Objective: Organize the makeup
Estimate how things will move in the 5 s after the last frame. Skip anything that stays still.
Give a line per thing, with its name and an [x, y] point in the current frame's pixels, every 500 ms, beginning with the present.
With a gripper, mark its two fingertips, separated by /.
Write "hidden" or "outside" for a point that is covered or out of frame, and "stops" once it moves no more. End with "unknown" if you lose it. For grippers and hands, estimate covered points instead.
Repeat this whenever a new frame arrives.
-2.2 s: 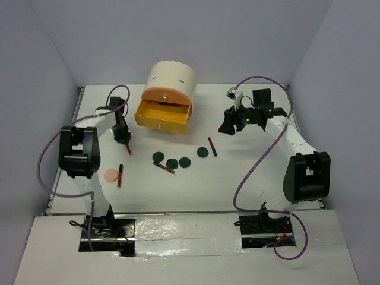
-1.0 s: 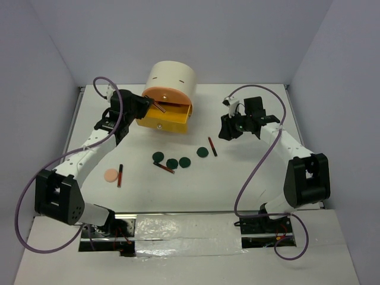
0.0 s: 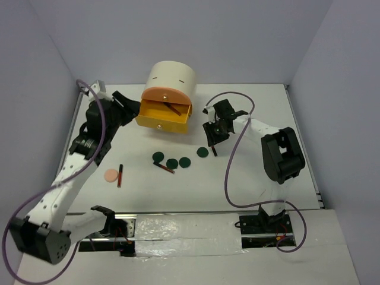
red lip gloss tube with black cap: [213, 147] [214, 146] [216, 143] [208, 129] [185, 108] [170, 110] [173, 117] stops
red lip gloss tube with black cap: [120, 176] [120, 176] [120, 176] [120, 176] [120, 176] [120, 176] [120, 176] [121, 176] [126, 171] [138, 139] [152, 114]
robot's left gripper: [130, 108]/[139, 102] [114, 151]/[130, 143] [116, 161]/[131, 153] [117, 169]/[132, 161] [118, 169]/[131, 162] [117, 175]/[129, 166] [117, 180]/[126, 173] [116, 181]/[124, 176] [125, 173]/[127, 172] [137, 135]/[138, 134] [155, 110]/[156, 109]
robot's right gripper: [209, 145]/[215, 142] [211, 145]/[217, 143] [215, 144]/[216, 143] [209, 124]/[211, 122] [182, 107]/[182, 104] [166, 110]/[167, 107] [167, 118]/[172, 101] [186, 115]/[191, 100] [191, 122]/[196, 109] [194, 145]/[196, 138] [193, 149]/[194, 144]

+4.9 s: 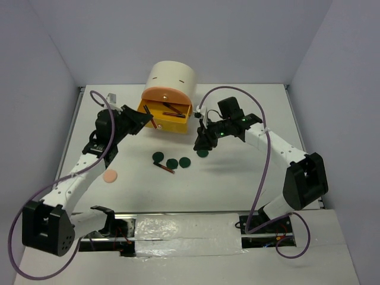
red lip gloss tube with black cap: [150, 117] [157, 105] [160, 109] [159, 115] [158, 117] [163, 114] stops
red lip gloss tube with black cap: [164, 167] [164, 167] [164, 167] [164, 167] [164, 167] [164, 167] [164, 167] [164, 167] [164, 168] [162, 167] [156, 159]
robot's left gripper: [150, 117]/[152, 115] [156, 104]/[157, 102] [155, 110]/[158, 101] [150, 104]/[150, 104] [126, 126]/[130, 123] [113, 150]/[126, 141] [109, 156]/[123, 147] [108, 157]/[122, 148] [105, 159]/[119, 149] [102, 159]/[115, 149] [106, 159]/[117, 150]
robot's right gripper: [193, 149]/[195, 144] [193, 150]/[195, 144] [193, 152]/[195, 143] [187, 161]/[188, 151] [178, 173]/[179, 163] [169, 176]/[170, 166] [163, 170]/[166, 159] [161, 170]/[166, 160] [161, 171]/[162, 167] [162, 173]/[162, 171] [154, 163]/[153, 161]

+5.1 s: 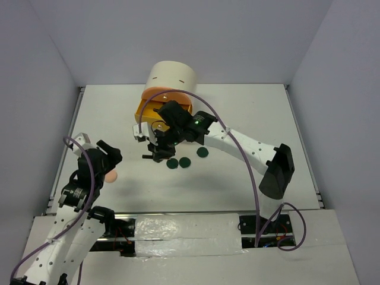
red lip gloss tube with black cap: hidden hidden hidden hidden [172, 108] [174, 104] [180, 100] hidden hidden hidden hidden
red lip gloss tube with black cap: hidden hidden [174, 114] [174, 114] [174, 113] [175, 109] [179, 104] hidden hidden hidden hidden
red lip gloss tube with black cap: [164, 112] [164, 112] [164, 112] [164, 112] [164, 112] [165, 109] [169, 104] hidden hidden hidden hidden
red lip gloss tube with black cap: [154, 157] [164, 114] [172, 110] [173, 117] [173, 117] [173, 113] [178, 108] hidden hidden hidden hidden
cream rounded makeup organizer: [169, 92] [169, 92] [169, 92] [169, 92] [170, 91] [172, 88] [173, 87] stops
yellow drawer: [163, 116] [163, 116] [163, 116] [163, 116] [163, 115] [165, 110] [169, 105] [173, 98] stops
robot's left gripper: [107, 158]/[118, 149] [122, 154]/[132, 147] [134, 152]/[142, 146] [146, 146]/[148, 144] [153, 130]/[153, 130] [158, 120]/[158, 120] [164, 113]/[164, 113] [168, 102]/[168, 102] [167, 107]/[169, 105] [167, 117]/[169, 114] [171, 116]/[174, 111]
robot's right gripper: [154, 158]/[153, 156] [163, 118]/[163, 115] [169, 110]/[170, 107] [169, 119]/[172, 103] [189, 94]/[189, 94] [202, 100]/[202, 100] [202, 102]/[202, 102] [205, 105]/[205, 105] [210, 108]/[210, 108] [212, 116]/[213, 115] [215, 114]/[217, 113]

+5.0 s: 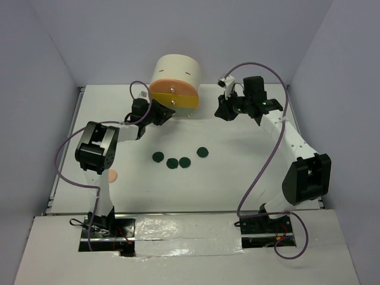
gray-green drawer: [173, 108] [174, 108] [174, 108] [173, 115] [172, 119] stops
dark green round puff: [202, 152] [202, 152] [202, 152] [202, 152] [202, 152] [201, 153] [200, 153] [194, 132] [180, 113] [166, 115] [169, 116]
robot's left gripper: [171, 115]/[174, 111] [173, 115]/[176, 110] [174, 113]/[176, 110] [172, 129]/[174, 126] [168, 135]/[174, 127] [151, 133]/[158, 127] [120, 162]/[128, 152] [111, 176]/[121, 163] [108, 182]/[117, 168] [107, 179]/[115, 168] [106, 177]/[112, 170]
robot's right gripper: [215, 114]/[217, 113] [217, 113]/[219, 112] [217, 115]/[219, 113] [214, 133]/[217, 129] [203, 151]/[209, 144] [201, 154]/[208, 150] [203, 153]/[203, 153] [195, 131]/[195, 131] [180, 110]/[181, 108] [178, 123]/[187, 108] [189, 124]/[197, 109]

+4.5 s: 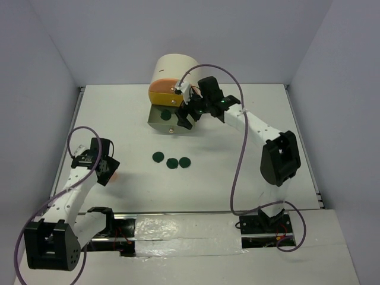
peach round puff: [110, 176] [110, 176] [110, 173] [123, 150] [154, 118] [164, 113] [173, 125] stops
dark green round puff: [185, 162] [185, 162] [185, 162] [185, 162] [185, 162] [185, 162] [185, 162] [185, 162] [185, 162] [182, 141] [179, 118]
robot's left gripper: [107, 179]/[115, 168] [106, 177]/[112, 170] [109, 172]/[110, 172] [121, 148]/[121, 148] [155, 114]/[155, 114] [158, 110]/[164, 105] [156, 111]/[158, 109] [137, 143]/[149, 138] [133, 149]/[145, 143] [133, 154]/[145, 148] [135, 153]/[146, 147]
robot's right gripper: [178, 123]/[187, 108] [189, 124]/[197, 109] [194, 125]/[203, 111] [198, 129]/[204, 118] [202, 133]/[202, 131] [201, 137]/[204, 131] [186, 157]/[190, 147] [183, 165]/[189, 155] [185, 164]/[187, 161] [189, 157]/[189, 156] [180, 121]/[180, 120]

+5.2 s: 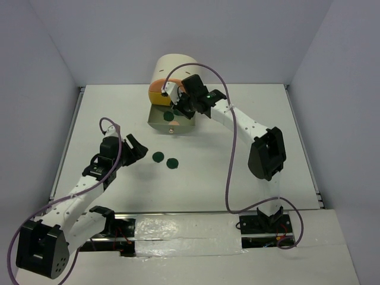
dark green round puff: [178, 111] [180, 119] [181, 124] [181, 125] [181, 125] [181, 125] [181, 125] hidden hidden hidden hidden
dark green round puff: [158, 157] [158, 157] [158, 157] [160, 156] [161, 155] [165, 138] [166, 119] stops
robot's left gripper: [135, 154]/[147, 148] [139, 158]/[150, 152] [149, 156]/[158, 152] [156, 155]/[161, 154] [160, 153]/[160, 153] [165, 135]/[165, 135] [162, 110]/[162, 110] [163, 109]/[163, 109] [161, 110]/[165, 108] [143, 123]/[144, 123] [130, 151]/[136, 148]
robot's right gripper: [180, 114]/[180, 113] [181, 121]/[186, 111] [189, 126]/[195, 110] [193, 133]/[199, 118] [196, 134]/[202, 120] [199, 141]/[205, 129] [198, 150]/[204, 139] [188, 159]/[194, 147] [184, 159]/[191, 147] [171, 165]/[178, 154] [170, 168]/[176, 160]

